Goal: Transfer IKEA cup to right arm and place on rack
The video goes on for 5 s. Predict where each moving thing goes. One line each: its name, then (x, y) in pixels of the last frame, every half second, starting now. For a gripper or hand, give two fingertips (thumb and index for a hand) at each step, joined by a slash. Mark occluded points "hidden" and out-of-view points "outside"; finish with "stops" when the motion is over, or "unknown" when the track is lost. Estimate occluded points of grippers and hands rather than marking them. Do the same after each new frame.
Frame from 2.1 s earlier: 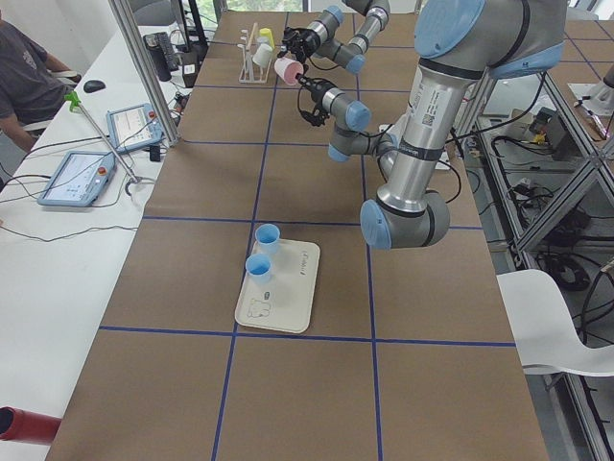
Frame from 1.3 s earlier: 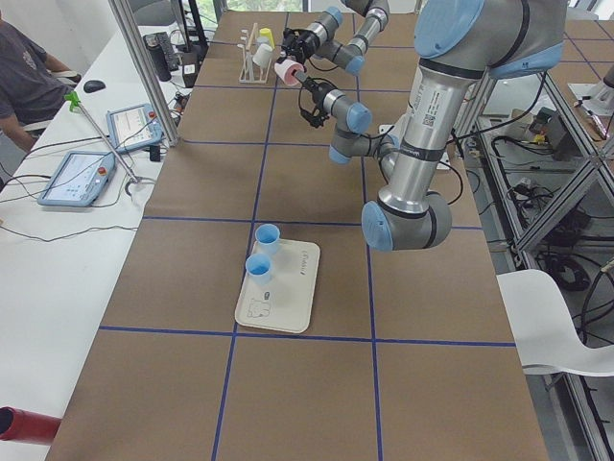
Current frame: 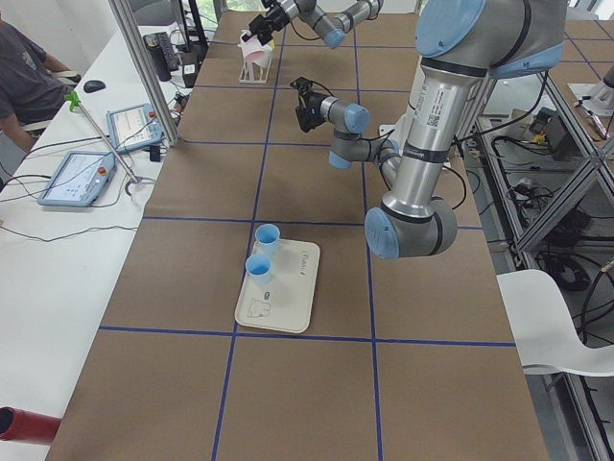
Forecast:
pink cup: (252, 48) (245, 28) (240, 14) (238, 13) (238, 16) (240, 21) (242, 26) (243, 32) (244, 37) stops
robot's left gripper: (295, 111)/(289, 88) (286, 117)/(281, 91) (285, 125)/(280, 100) (286, 129)/(280, 105) (286, 133)/(280, 108) (287, 133)/(281, 109) (288, 133)/(282, 109) (288, 132)/(282, 108) (288, 131)/(282, 107) (290, 129)/(284, 104) (284, 139)/(278, 114)
robot's right gripper: (240, 38)/(245, 44) (232, 23)/(238, 20) (233, 13)/(239, 7) (231, 13)/(235, 7) (231, 18)/(235, 11) (234, 24)/(237, 18) (236, 28)/(240, 21) (237, 30)/(241, 23) (238, 31)/(243, 21) (235, 23)/(240, 14) (232, 8)/(235, 3)

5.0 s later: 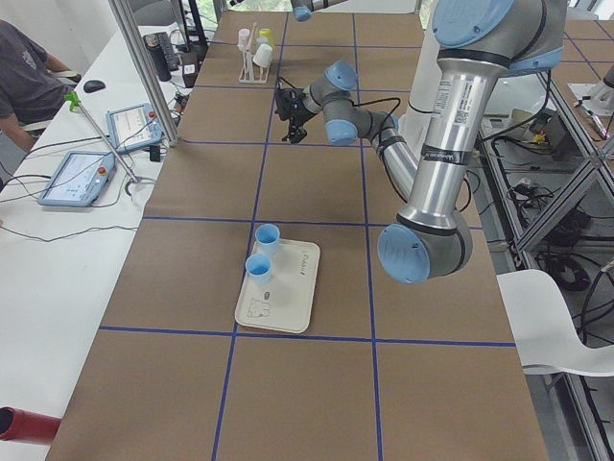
light blue cup: (258, 269) (258, 269) (258, 269) (258, 269) (258, 269) (258, 269) (258, 269) (258, 269) (257, 268) (249, 258) (227, 229)
human hand: (77, 74)/(80, 81) (77, 74)/(80, 81) (77, 74)/(80, 81) (65, 66)/(67, 70) (42, 49)/(42, 48) (19, 32)/(17, 26) (18, 34)/(17, 28) (52, 64)/(56, 65) (74, 78)/(79, 83) (79, 74)/(82, 80) (78, 74)/(81, 80)
robot's left gripper: (283, 141)/(277, 116) (275, 177)/(271, 152) (267, 222)/(267, 197) (259, 259)/(261, 233) (253, 281)/(255, 255) (252, 290)/(254, 264) (257, 291)/(259, 265) (260, 289)/(261, 268) (263, 280)/(263, 276) (251, 274)/(251, 273) (221, 244)/(221, 243)
robot's right gripper: (232, 7)/(235, 2) (238, 2)/(243, 2) (253, 20)/(259, 27) (264, 39)/(271, 49) (268, 46)/(275, 56) stops

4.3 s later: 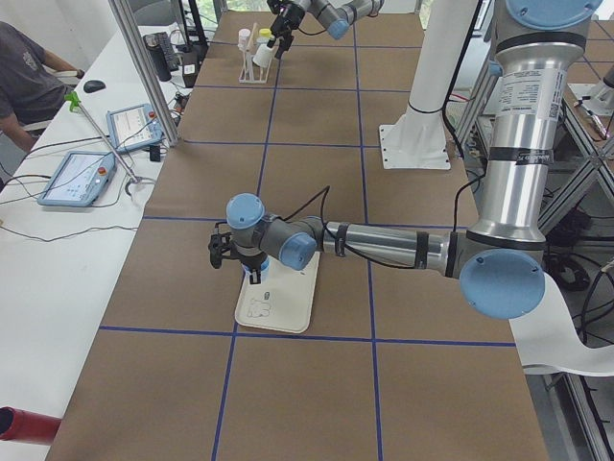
light blue cup: (256, 267) (234, 239) (212, 210) (215, 170) (226, 129) (244, 105) (259, 88) (269, 82) (278, 75) (283, 72) (283, 70)
robot's left gripper: (258, 276)/(258, 275) (230, 259)/(230, 259) (215, 211)/(215, 210) (226, 164)/(226, 163) (244, 126)/(244, 126) (256, 106)/(256, 106) (270, 93)/(269, 93) (285, 86)/(285, 86) (290, 82)/(290, 82) stops
robot's right gripper: (270, 50)/(277, 60) (270, 50)/(277, 60) (272, 48)/(280, 60) (273, 45)/(282, 60) (279, 45)/(287, 64) (279, 45)/(287, 65) (273, 51)/(281, 71) (273, 54)/(280, 74) (274, 58)/(282, 77) stops

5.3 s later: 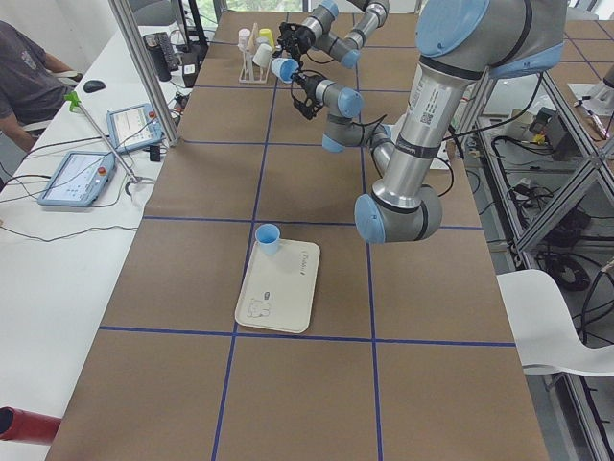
light blue cup: (284, 69) (283, 70) (278, 68) (264, 57) (249, 47) (237, 38) (233, 32) (229, 25) (226, 21) (231, 28) (234, 31)
robot's left gripper: (293, 77)/(292, 76) (294, 78)/(292, 75) (299, 83)/(288, 67) (300, 85)/(288, 67) (296, 88)/(287, 67) (286, 97)/(279, 74) (278, 105)/(272, 80) stops
robot's right gripper: (275, 60)/(283, 79) (274, 63)/(281, 79) (273, 66)/(279, 80) (264, 58)/(269, 71) (244, 47)/(249, 57) (228, 32)/(233, 36) (223, 24)/(228, 21) (220, 21)/(225, 14) (220, 25)/(224, 17) (225, 30)/(229, 22) (228, 33)/(232, 25)

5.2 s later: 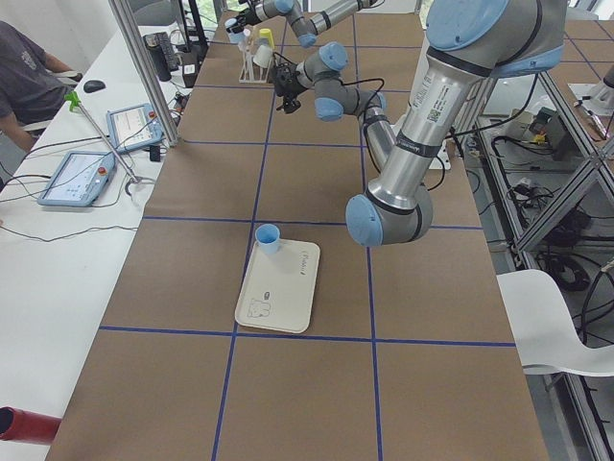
light blue cup: (235, 32) (237, 34) (239, 36) (241, 37) (243, 39) stops
robot's left gripper: (278, 109)/(271, 84) (278, 109)/(271, 84) (278, 109)/(271, 84) (278, 109)/(271, 84) (278, 108)/(271, 84) (278, 106)/(272, 81) (275, 111)/(268, 86) (263, 139)/(257, 115) (250, 181)/(248, 158) (250, 225)/(250, 201) (253, 244)/(251, 219)
robot's right gripper: (229, 34)/(232, 25) (231, 37)/(234, 28) (234, 39)/(238, 31) (235, 39)/(239, 30) (236, 39)/(240, 27) (232, 32)/(236, 21) (233, 18)/(235, 10) (241, 21)/(244, 18) (256, 42)/(261, 46) (266, 52)/(272, 59) (271, 57)/(276, 65)

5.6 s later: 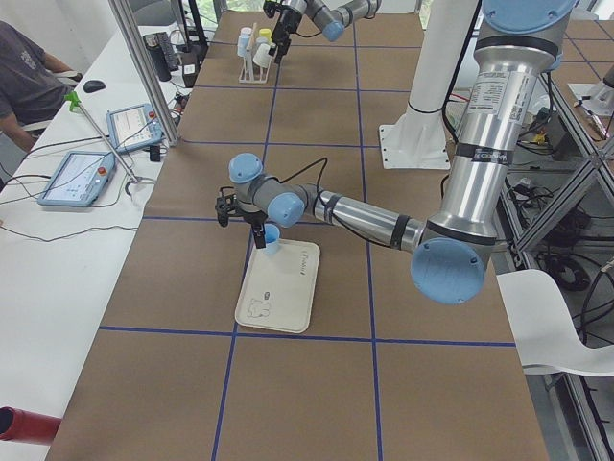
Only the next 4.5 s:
light blue cup: (268, 239) (268, 239) (268, 239) (268, 236) (263, 226) (247, 207) (232, 179) (229, 142) (239, 110) (251, 95)
robot's left gripper: (265, 249)/(263, 225) (268, 254)/(266, 232) (272, 254)/(270, 236) (272, 248)/(272, 242) (268, 239)/(268, 238) (252, 209)/(252, 209) (235, 168)/(234, 167) (238, 140)/(237, 139) (250, 113)/(250, 113) (266, 101)/(265, 100)
robot's right gripper: (272, 58)/(277, 66) (272, 59)/(277, 66) (272, 59)/(277, 66) (272, 59)/(277, 66) (272, 58)/(277, 66) (272, 58)/(278, 66) (273, 55)/(278, 65) (275, 55)/(283, 67) (284, 56)/(293, 70) (289, 56)/(296, 74)

